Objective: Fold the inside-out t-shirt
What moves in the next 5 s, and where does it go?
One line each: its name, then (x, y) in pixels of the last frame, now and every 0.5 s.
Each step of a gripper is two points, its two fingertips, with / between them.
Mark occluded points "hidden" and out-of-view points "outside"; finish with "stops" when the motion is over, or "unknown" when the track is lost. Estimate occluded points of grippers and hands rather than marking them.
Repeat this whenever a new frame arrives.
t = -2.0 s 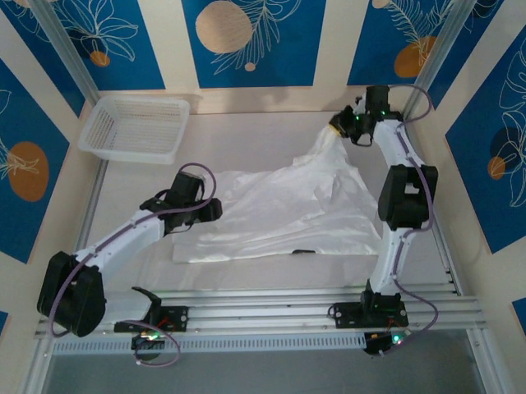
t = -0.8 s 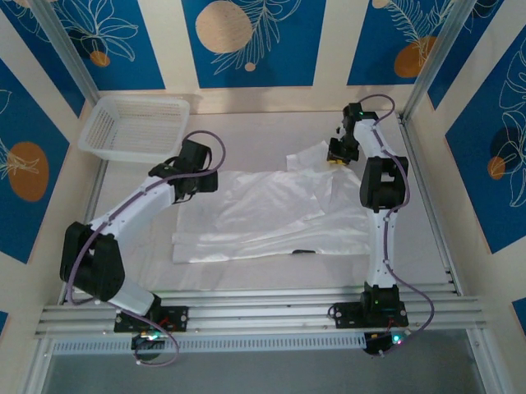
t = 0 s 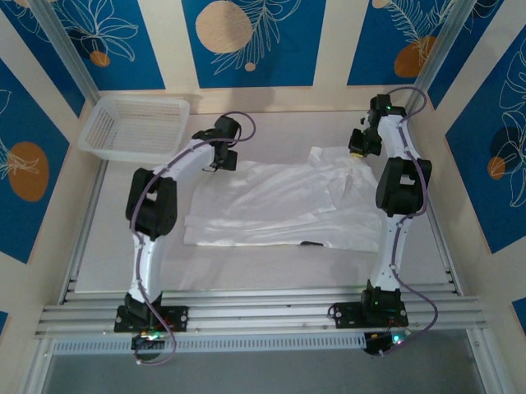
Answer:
white t-shirt: (292, 202) (292, 202) (292, 202) (292, 202) (292, 202) (292, 202) (292, 202) (292, 202) (292, 202) (291, 208) (291, 213)
robot's left gripper: (209, 161)/(227, 163) (217, 159)/(231, 163) (207, 154)/(216, 155) (215, 154)/(226, 155) (218, 155)/(218, 155) (215, 154)/(221, 154) (220, 160)/(225, 160) (220, 160)/(220, 160) (213, 157)/(213, 157) (203, 169)/(203, 169) (194, 185)/(194, 185)
robot's right gripper: (354, 153)/(354, 153) (351, 153)/(351, 153) (359, 153)/(359, 153) (357, 151)/(357, 151) (357, 153)/(357, 153) (359, 153)/(359, 153) (359, 153)/(359, 153) (359, 153)/(359, 153) (360, 156)/(360, 156) (363, 168)/(363, 168) (366, 176)/(367, 176)

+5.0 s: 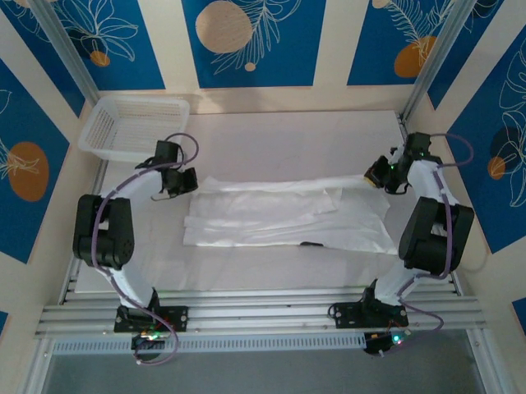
white t-shirt: (291, 213) (290, 220) (290, 220) (290, 220) (290, 221) (290, 221) (290, 221) (290, 221) (291, 220) (291, 211) (278, 215)
robot's left gripper: (194, 186)/(194, 186) (190, 207)/(197, 205) (189, 193)/(201, 191) (189, 197)/(202, 194) (189, 198)/(202, 196) (191, 198)/(204, 195) (191, 199)/(205, 197) (201, 201)/(209, 200) (224, 198)/(224, 198) (251, 161)/(251, 161) (257, 152)/(257, 152)
robot's right gripper: (366, 177)/(367, 177) (365, 197)/(371, 203) (318, 174)/(331, 178) (324, 183)/(324, 183) (331, 210)/(340, 216) (329, 201)/(340, 204) (350, 204)/(350, 204) (365, 215)/(368, 218) (349, 215)/(349, 215) (345, 212)/(345, 212) (275, 257)/(276, 257)

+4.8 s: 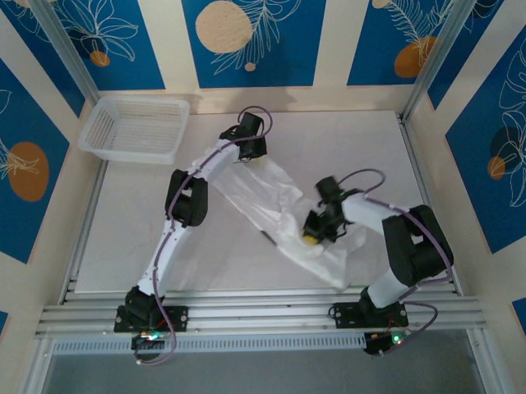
white t-shirt: (281, 212) (273, 220) (265, 224) (254, 209) (239, 195) (239, 195) (240, 195) (240, 196) (241, 196) (243, 198) (250, 204)
robot's left gripper: (259, 151)/(259, 151) (241, 157)/(241, 157) (241, 167)/(241, 167) (256, 140)/(256, 140) (238, 128)/(244, 123) (208, 152)/(219, 149) (199, 224)/(213, 218) (206, 252)/(217, 245) (211, 245)/(218, 240) (213, 242)/(216, 240) (222, 249)/(222, 249)
robot's right gripper: (307, 237)/(308, 238) (284, 241)/(284, 241) (292, 243)/(292, 244) (277, 232)/(277, 232) (252, 217)/(252, 217) (271, 234)/(282, 236) (267, 236)/(267, 236) (267, 242)/(267, 242) (266, 244)/(267, 244) (267, 244)/(267, 244) (284, 257)/(284, 257)

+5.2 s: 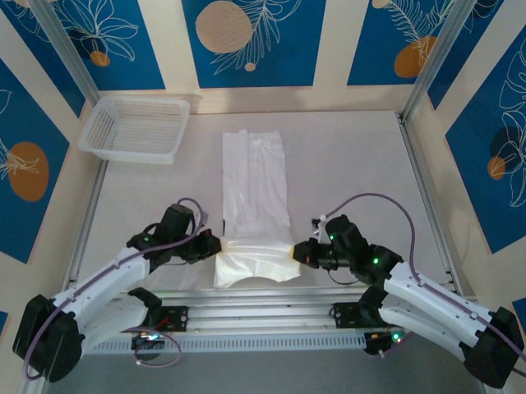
white t-shirt: (256, 209) (254, 175) (252, 169) (252, 169) (252, 182) (262, 209) (265, 215) stops
robot's left gripper: (222, 248)/(222, 248) (221, 174)/(221, 174) (216, 160)/(227, 154) (213, 194)/(224, 189) (224, 208)/(224, 208) (220, 235)/(230, 231) (227, 235)/(238, 231) (240, 235)/(246, 232) (241, 211)/(241, 211) (219, 172)/(229, 165) (211, 172)/(224, 165)
robot's right gripper: (292, 253)/(292, 253) (289, 174)/(289, 174) (287, 148)/(299, 152) (276, 198)/(287, 201) (283, 206)/(283, 206) (301, 228)/(310, 232) (294, 211)/(296, 213) (294, 207)/(294, 207) (292, 197)/(292, 197) (291, 157)/(298, 163) (289, 168)/(302, 172)

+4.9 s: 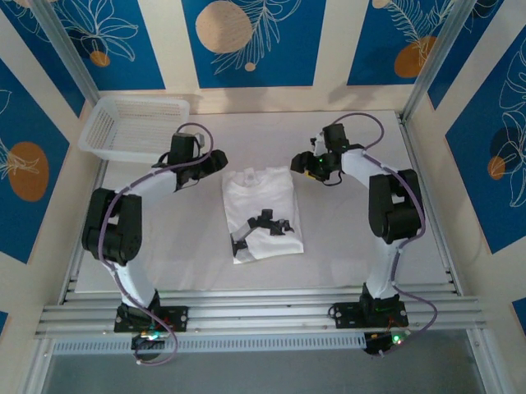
white t-shirt: (262, 214) (262, 214) (262, 214) (265, 211) (268, 210) (268, 209) (250, 141) (250, 174) (251, 207) (251, 220) (251, 220)
robot's left gripper: (211, 167)/(224, 160) (211, 181)/(224, 175) (212, 187)/(225, 180) (223, 180)/(237, 174) (242, 174)/(253, 170) (250, 171)/(251, 171) (222, 117)/(223, 117) (227, 220)/(228, 220) (217, 203)/(218, 203) (207, 203)/(223, 201) (210, 223)/(226, 220)
robot's right gripper: (292, 168)/(305, 173) (278, 172)/(290, 175) (280, 175)/(281, 175) (278, 166)/(278, 166) (277, 167)/(277, 167) (278, 167)/(278, 167) (283, 123)/(284, 123) (281, 218)/(281, 218) (277, 196)/(277, 196) (275, 192)/(287, 194) (268, 221)/(278, 221)

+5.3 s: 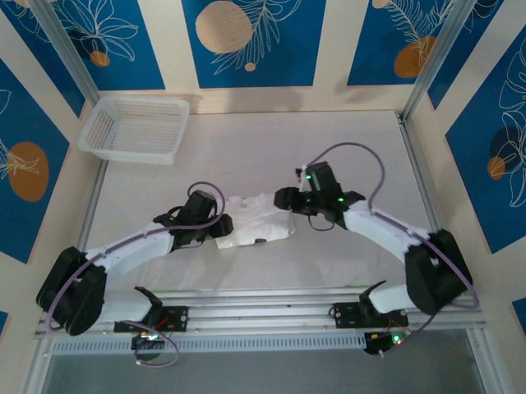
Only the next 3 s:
white t-shirt: (252, 221) (324, 197) (355, 185) (356, 172) (364, 157) (371, 142) (379, 127)
robot's left gripper: (212, 228)/(228, 225) (305, 209)/(318, 207) (294, 189)/(315, 190) (230, 198)/(252, 201) (220, 199)/(243, 202) (200, 192)/(230, 198) (148, 201)/(180, 202)
robot's right gripper: (276, 199)/(288, 202) (342, 201)/(350, 215) (353, 205)/(358, 222) (347, 188)/(348, 191) (360, 152)/(361, 154) (360, 137)/(367, 145) (347, 188)/(367, 194)

